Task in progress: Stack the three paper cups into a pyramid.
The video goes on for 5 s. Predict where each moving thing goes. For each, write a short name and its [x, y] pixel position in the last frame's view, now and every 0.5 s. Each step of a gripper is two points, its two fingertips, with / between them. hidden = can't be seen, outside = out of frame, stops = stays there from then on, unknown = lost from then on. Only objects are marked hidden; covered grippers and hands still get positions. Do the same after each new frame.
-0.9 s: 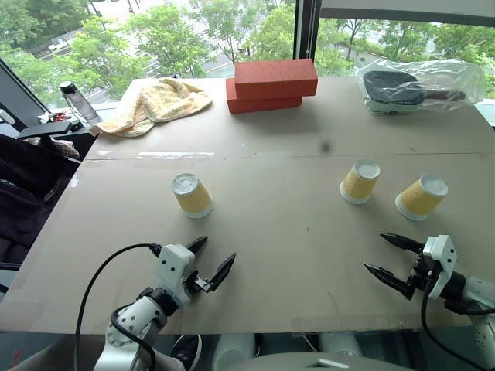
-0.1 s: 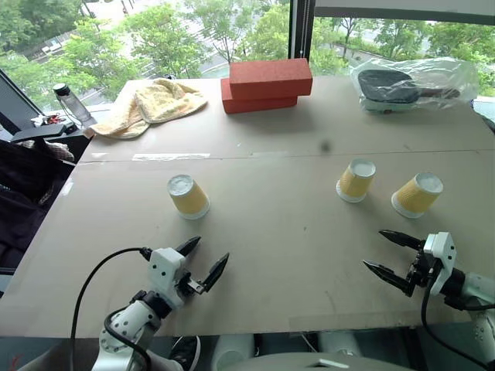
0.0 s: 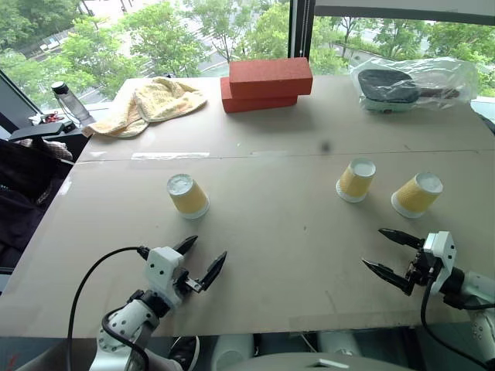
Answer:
yellow paper cup: [190, 196] [190, 196] [192, 192] [246, 207] [265, 218] stops
yellow paper cup: [359, 182] [359, 182] [359, 182] [359, 182] [359, 182] [359, 182] [358, 178] [337, 194] [317, 209] [301, 222] [302, 222]
left gripper: [198, 236]/[227, 250] [166, 184]/[198, 200] [178, 172]/[201, 183] [245, 180]/[259, 199] [267, 186]/[277, 219] [234, 172]/[243, 205] [235, 172]/[243, 211] [233, 167]/[239, 209] [230, 163]/[235, 207] [228, 159]/[232, 205] [244, 158]/[249, 200]
right gripper: [377, 230]/[361, 259] [352, 199]/[337, 237] [345, 188]/[329, 226] [351, 193]/[334, 230] [364, 195]/[344, 230] [391, 163]/[357, 179] [377, 157]/[347, 165] [350, 172]/[325, 188] [324, 186]/[304, 210] [306, 199]/[285, 233] [357, 192]/[330, 215]

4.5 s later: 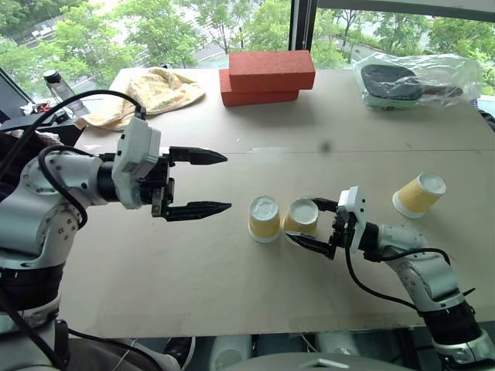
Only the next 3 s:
yellow paper cup: [420, 197] [421, 197] [422, 198] [424, 198] [378, 198] [332, 197] [295, 197]
left gripper: [228, 159]/[232, 205] [244, 158]/[249, 200] [260, 156]/[267, 196] [271, 155]/[280, 193] [260, 169]/[268, 210] [248, 183]/[256, 227] [239, 192]/[247, 239]
right gripper: [306, 199]/[285, 233] [357, 192]/[330, 215] [408, 185]/[376, 197] [446, 180]/[412, 185] [394, 175]/[366, 190] [341, 171]/[320, 195] [298, 167]/[282, 199]

